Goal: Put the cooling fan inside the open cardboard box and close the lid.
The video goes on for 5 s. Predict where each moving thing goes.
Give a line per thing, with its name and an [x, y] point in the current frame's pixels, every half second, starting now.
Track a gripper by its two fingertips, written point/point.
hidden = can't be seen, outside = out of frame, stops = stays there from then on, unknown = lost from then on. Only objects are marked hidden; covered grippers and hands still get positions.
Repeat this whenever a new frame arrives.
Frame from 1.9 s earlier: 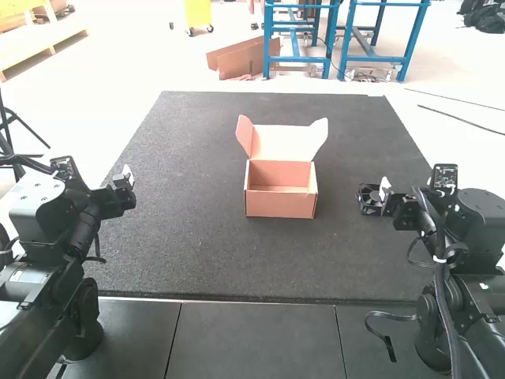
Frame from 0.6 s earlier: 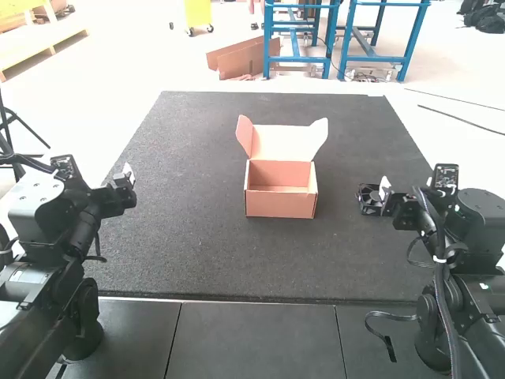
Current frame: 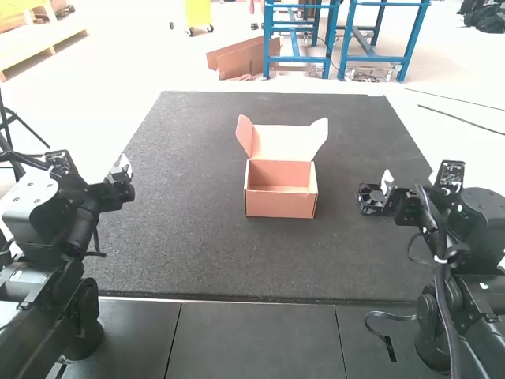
black cooling fan: [378, 200] [378, 200] [378, 200] [378, 200] [378, 200] [378, 200] [378, 200] [378, 200] [382, 198] [386, 189] [382, 148]
robot's left gripper: [83, 170]/[127, 162] [71, 141]/[119, 135] [73, 93]/[122, 88] [99, 134]/[143, 135] [121, 119]/[163, 124] [139, 119]/[180, 125] [129, 118]/[171, 122] [125, 118]/[167, 122] [125, 119]/[167, 123] [125, 119]/[167, 124] [128, 130]/[168, 136]
robot's right gripper: [387, 177]/[430, 178] [408, 145]/[455, 148] [430, 106]/[481, 113] [425, 122]/[470, 126] [406, 157]/[446, 159] [397, 181]/[433, 184] [394, 199]/[429, 200] [395, 191]/[429, 193] [397, 201]/[416, 202] [398, 200]/[398, 200] [415, 144]/[415, 144]

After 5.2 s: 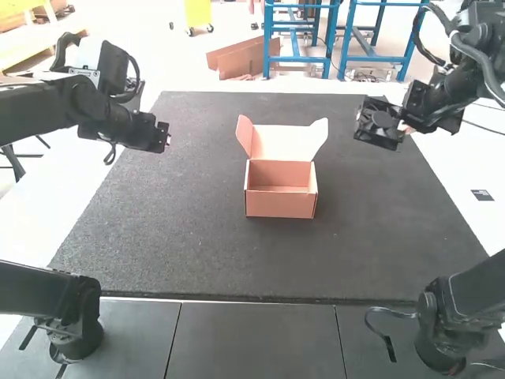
black cooling fan: [380, 125] [305, 138] [288, 158] [284, 180] [282, 190] stops
robot's left gripper: [126, 136]/[167, 142] [118, 141]/[160, 147] [111, 137]/[154, 143] [110, 139]/[153, 145] [115, 131]/[158, 137] [153, 132]/[190, 140] [179, 130]/[212, 137] [188, 121]/[219, 127] [204, 118]/[235, 125] [215, 121]/[245, 127] [216, 128]/[247, 134]
robot's right gripper: [401, 130]/[401, 130] [320, 138]/[320, 138] [298, 154]/[298, 154] [302, 174]/[302, 174] [276, 140]/[307, 146] [315, 112]/[347, 117] [312, 113]/[342, 109] [319, 112]/[349, 115] [317, 116]/[346, 122] [313, 121]/[341, 127] [316, 118]/[334, 122]

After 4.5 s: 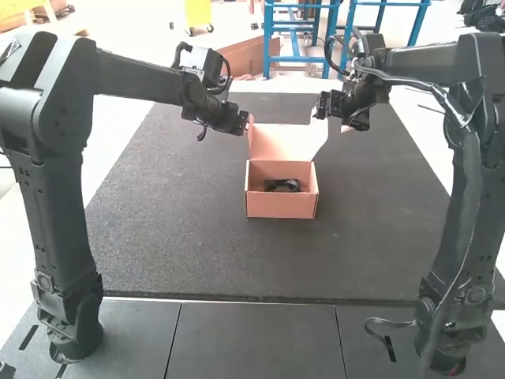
cardboard box with hinged lid: [283, 169] [283, 169] [283, 169] [283, 168] [282, 167] [282, 167] [282, 170] [282, 178] [282, 181] stops
robot's left gripper: [215, 121]/[245, 127] [216, 128]/[247, 134] [216, 129]/[246, 135] [216, 129]/[247, 135] [223, 130]/[254, 137] [219, 129]/[251, 136] [216, 135]/[248, 143] [215, 142]/[247, 148] [203, 133]/[237, 141] [225, 107]/[260, 116] [233, 131]/[265, 141]
robot's right gripper: [313, 121]/[341, 127] [316, 118]/[334, 122] [322, 120]/[327, 121] [320, 121]/[320, 121] [311, 129]/[311, 129] [315, 141]/[315, 141] [316, 156]/[316, 156] [317, 175]/[317, 175] [305, 161]/[336, 164] [361, 124]/[399, 125] [380, 130]/[418, 134]

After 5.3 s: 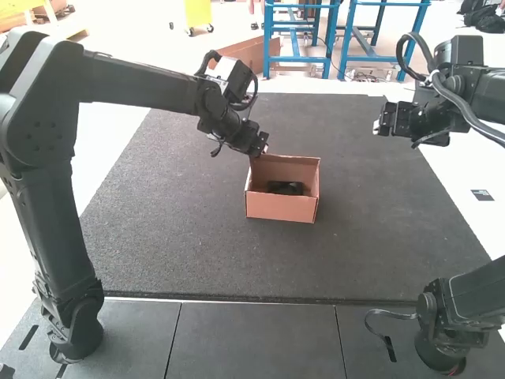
robot's left gripper: [231, 140]/[263, 150] [230, 155]/[261, 164] [231, 164]/[261, 174] [217, 78]/[253, 83] [167, 59]/[209, 64] [129, 115]/[173, 121] [121, 146]/[163, 151] [108, 169]/[150, 168] [101, 168]/[146, 168] [101, 175]/[145, 176] [101, 174]/[145, 176]
robot's right gripper: [377, 131]/[414, 135] [373, 137]/[409, 143] [372, 141]/[408, 146] [368, 110]/[404, 117] [374, 103]/[411, 104] [386, 133]/[430, 130] [391, 162]/[436, 160] [391, 172]/[435, 173] [388, 180]/[430, 184] stops

